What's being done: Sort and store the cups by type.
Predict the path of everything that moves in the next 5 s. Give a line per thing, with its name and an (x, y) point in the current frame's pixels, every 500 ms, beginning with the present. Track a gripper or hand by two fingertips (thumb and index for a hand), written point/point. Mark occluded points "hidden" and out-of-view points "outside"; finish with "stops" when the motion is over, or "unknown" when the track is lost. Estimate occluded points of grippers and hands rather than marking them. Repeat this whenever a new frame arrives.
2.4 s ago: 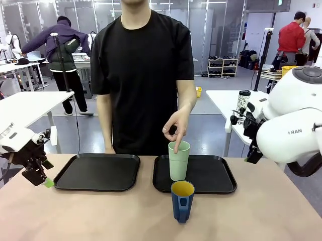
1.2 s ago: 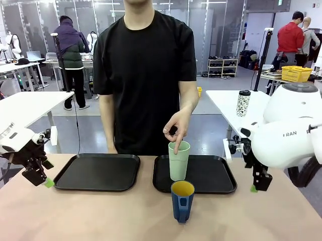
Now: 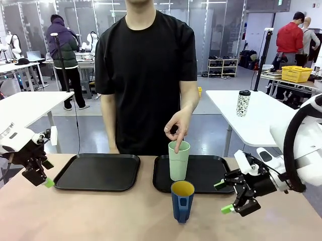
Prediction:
robot's right gripper: (217, 189)/(223, 211) (210, 189)/(217, 209) (206, 182)/(211, 201) (206, 186)/(211, 204) (197, 186)/(202, 204) (189, 188)/(195, 206) (184, 192)/(190, 210) (179, 196)/(186, 213) (174, 197)/(182, 214) (172, 199)/(178, 213) (172, 197)/(178, 211)

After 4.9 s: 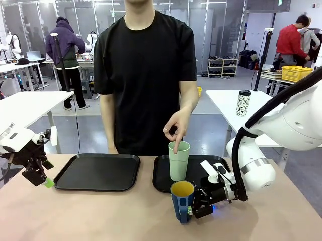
blue mug with yellow interior: (183, 201) (179, 190) (179, 188) (178, 188) (153, 186) (125, 172) (107, 166) (94, 167) (96, 159) stops
hand on the right: (165, 132)/(175, 153) (173, 139)/(179, 148) outside outside outside outside outside outside outside outside outside
robot's right gripper: (172, 198)/(179, 212) (169, 186)/(174, 200) (168, 183)/(172, 198) (167, 184)/(171, 199) (142, 181)/(142, 195) (118, 165)/(113, 177) (101, 160)/(93, 171) (95, 162)/(85, 172) (98, 155)/(88, 162) (97, 157)/(87, 164) (99, 157)/(89, 164)

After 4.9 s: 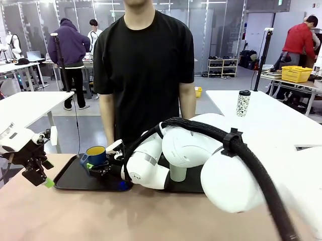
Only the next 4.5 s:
robot's right gripper: (99, 156)/(88, 164) (99, 158)/(89, 165) (103, 158)/(90, 167) (107, 156)/(93, 165) (108, 158)/(94, 166) (112, 160)/(98, 168) (119, 164)/(104, 173) (127, 169)/(113, 180) (126, 174)/(110, 188) (126, 174)/(110, 188)

